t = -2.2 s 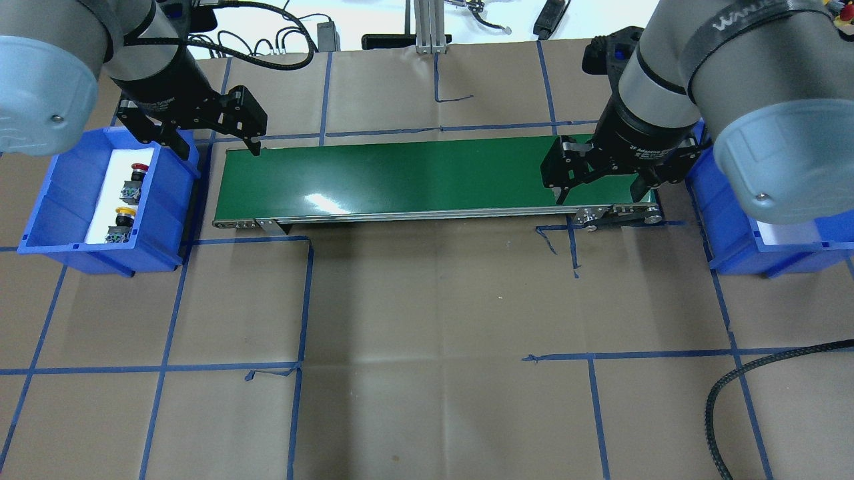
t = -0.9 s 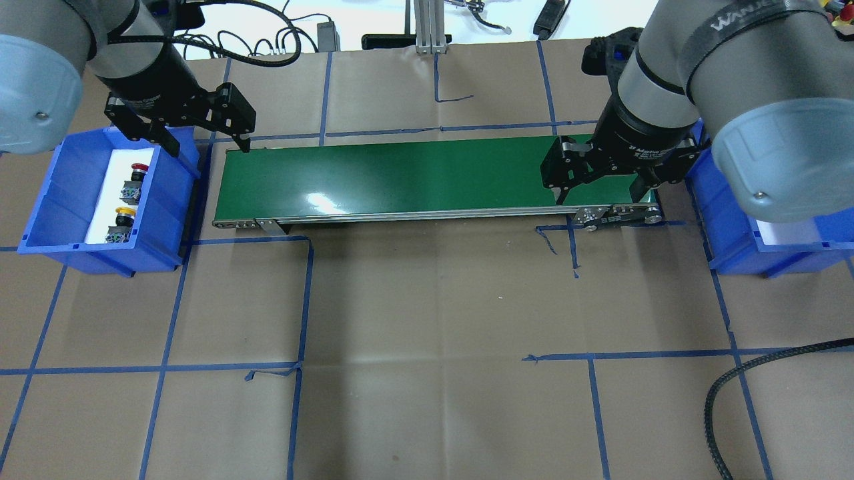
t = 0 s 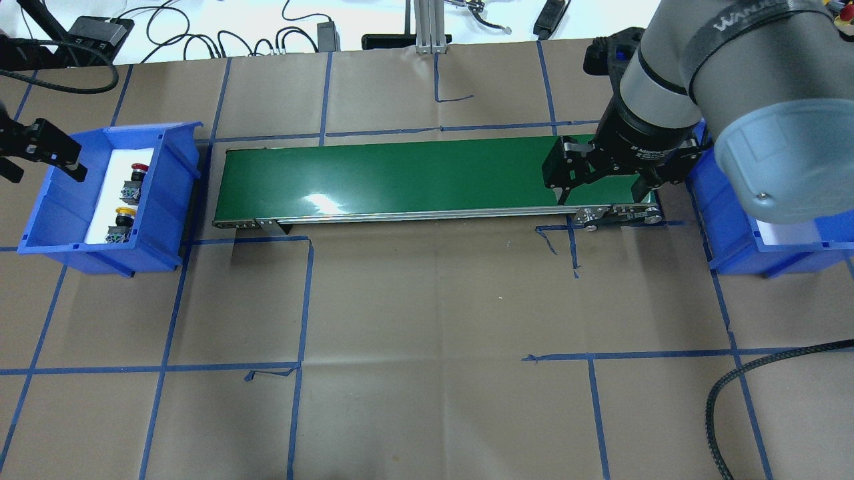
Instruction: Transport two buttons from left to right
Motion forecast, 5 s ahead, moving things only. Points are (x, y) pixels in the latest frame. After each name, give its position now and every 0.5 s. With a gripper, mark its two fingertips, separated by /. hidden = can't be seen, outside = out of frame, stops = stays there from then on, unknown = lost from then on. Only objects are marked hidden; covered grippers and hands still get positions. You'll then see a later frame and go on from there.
yellow-capped push button: (120, 225) (120, 225) (120, 225) (120, 225) (120, 225) (107, 212) (93, 198) (79, 178) (101, 159) (190, 148) (257, 165)
robot's left gripper: (25, 178)/(84, 176) (16, 191)/(69, 189) (54, 201)/(103, 200) (86, 220)/(132, 220) (101, 234)/(144, 234) (110, 234)/(137, 234) (96, 213)/(116, 212) (61, 186)/(83, 185) (95, 164)/(116, 161) (190, 151)/(211, 146) (257, 168)/(278, 165)

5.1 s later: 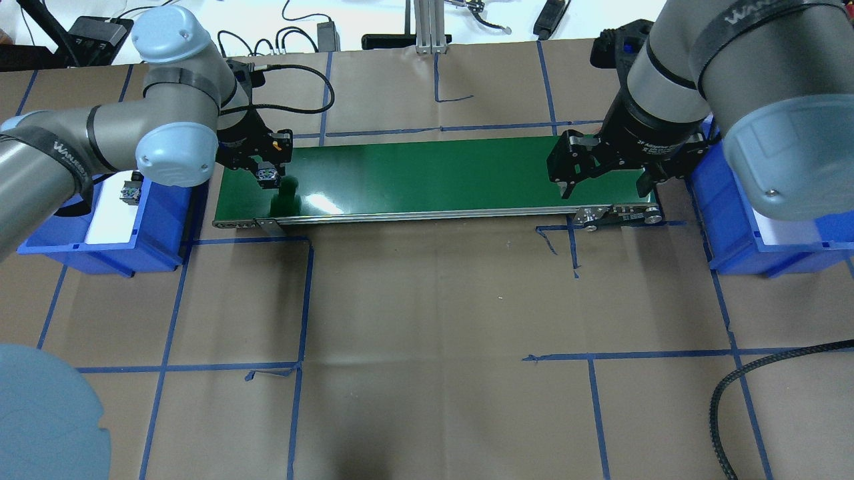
yellow-capped push button: (268, 168) (275, 177) (289, 179) (301, 178) (315, 177) (328, 177) (340, 176) (353, 175) (365, 175) (378, 175) (389, 174)
robot's left gripper: (261, 172)/(281, 169) (266, 183)/(288, 180) (238, 151)/(287, 144) (209, 113)/(264, 106) (163, 107)/(218, 103) (92, 124)/(145, 124) (58, 146)/(109, 147) (80, 156)/(126, 156) (108, 170)/(150, 171) (121, 182)/(158, 182) (129, 176)/(145, 176)

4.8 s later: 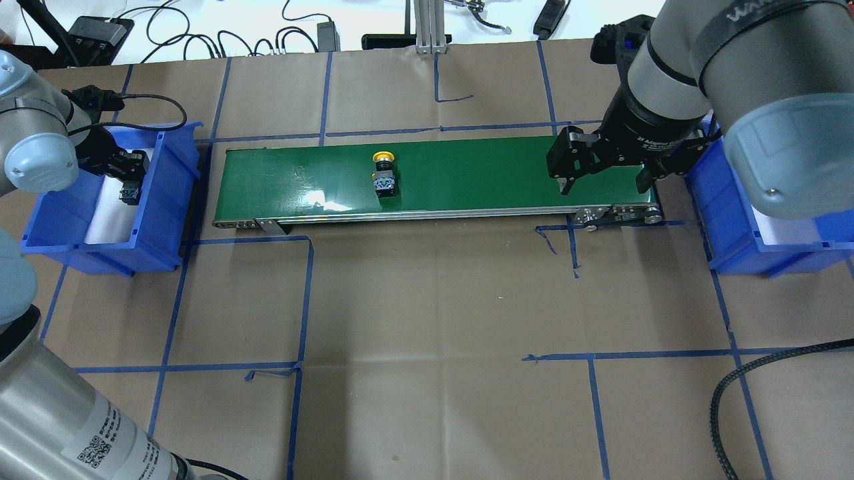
yellow-capped push button: (384, 175) (397, 174) (411, 173) (424, 173) (437, 172) (450, 172) (462, 171) (476, 170) (489, 169) (501, 169) (513, 169)
red-capped push button: (133, 184) (122, 171) (91, 153) (136, 146) (184, 140) (226, 144) (256, 167) (278, 180) (290, 181) (302, 180) (314, 180)
robot's left gripper: (129, 180)/(150, 180) (120, 167)/(136, 167) (86, 147)/(103, 147) (83, 139)/(101, 139) (149, 125)/(167, 124) (229, 143)/(246, 140) (258, 169)/(274, 166) (248, 164)/(284, 157) (225, 141)/(275, 137) (212, 140)/(269, 139) (201, 144)/(262, 145)
robot's right gripper: (565, 188)/(635, 187) (566, 186)/(636, 186) (566, 185)/(636, 185) (565, 185)/(636, 184) (566, 186)/(636, 185) (565, 188)/(635, 187) (565, 188)/(635, 188) (564, 188)/(634, 188) (564, 187)/(634, 187) (558, 168)/(625, 167) (550, 141)/(608, 142)

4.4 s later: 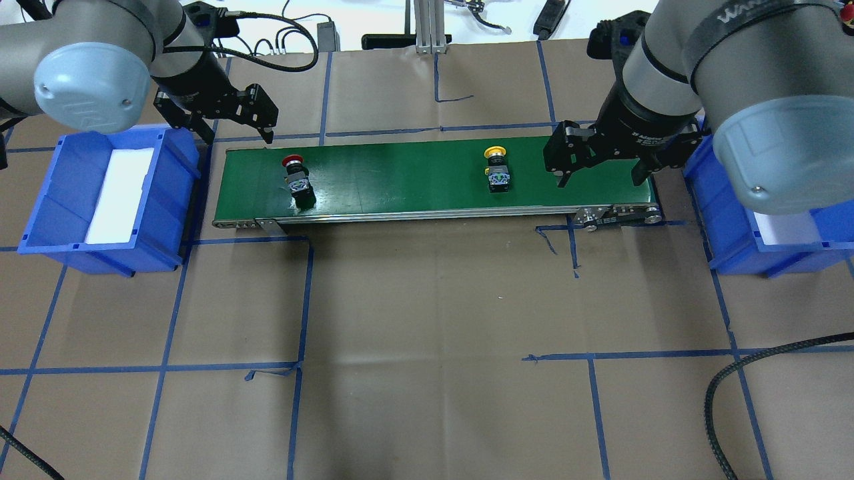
yellow-capped push button: (498, 169) (510, 169) (522, 168) (535, 168) (548, 168) (559, 165) (576, 153) (642, 118) (740, 125) (811, 147) (802, 187)
red-capped push button: (299, 180) (311, 180) (322, 180) (335, 180) (348, 179) (359, 178) (372, 177) (383, 176) (395, 174) (407, 173) (419, 172)
robot's left gripper: (214, 139)/(269, 138) (204, 143)/(264, 144) (194, 145)/(256, 146) stops
robot's right gripper: (561, 179)/(630, 178) (551, 145)/(611, 145) (546, 147)/(599, 149) (540, 138)/(590, 139) (538, 153)/(587, 155) (537, 172)/(583, 173) (557, 165)/(578, 165) (633, 111)/(657, 112) (762, 112)/(789, 112) (797, 157)/(823, 156) (791, 196)/(815, 196)

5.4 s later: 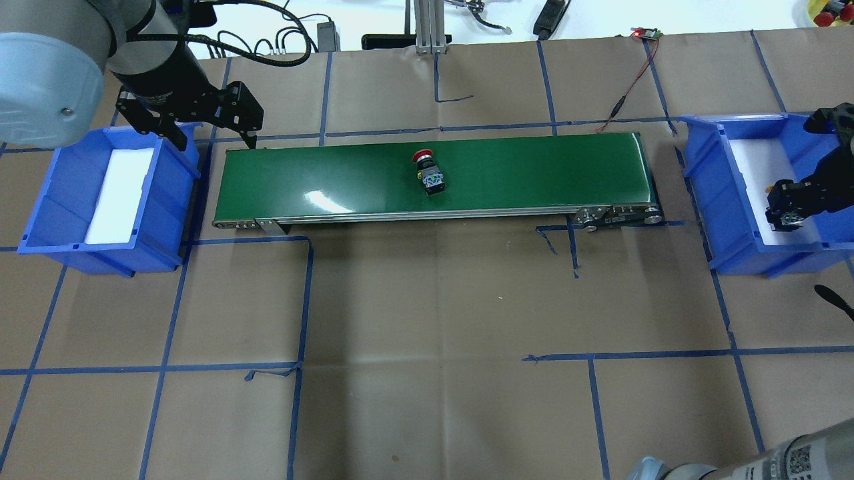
yellow-capped push button: (782, 209) (771, 216) stops
red-capped push button: (430, 172) (442, 171) (455, 171) (468, 169) (481, 169) (495, 168) (508, 168) (522, 168) (536, 167) (549, 167) (561, 166)
robot's right gripper: (771, 216)/(794, 216) (759, 224)/(781, 225) (748, 218)/(792, 221) (767, 188)/(819, 191) (776, 112)/(836, 119) (678, 72)/(743, 79) (600, 84)/(665, 88) (589, 104)/(653, 108) (580, 117)/(640, 119) (569, 138)/(623, 139) (562, 149)/(613, 151)

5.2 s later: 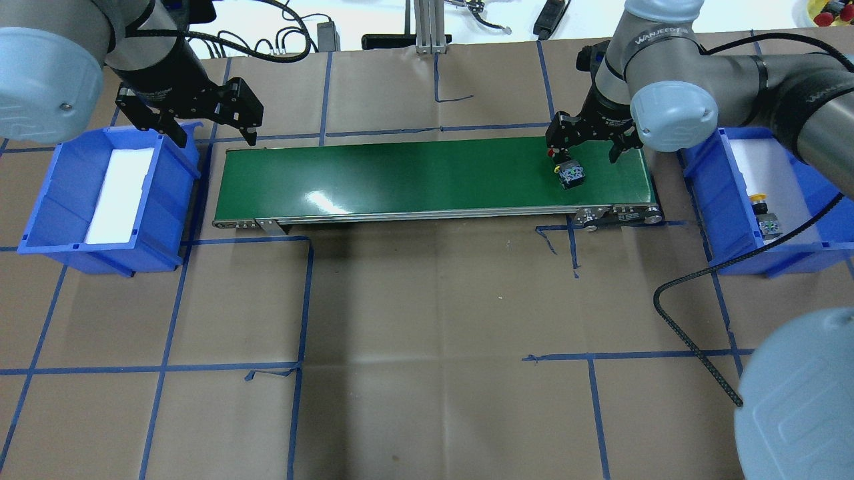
red-capped push button: (567, 165) (582, 163) (601, 147) (657, 120) (750, 104) (791, 123) (771, 152) (753, 169) stops
robot's right gripper: (560, 156)/(610, 158) (556, 171)/(602, 171) (576, 167)/(600, 166) (637, 125)/(663, 123) (752, 98)/(782, 97) (777, 128)/(804, 129) (751, 161)/(777, 162) (739, 177)/(763, 178) (734, 167)/(781, 167) (763, 124)/(821, 122) (711, 88)/(774, 79)

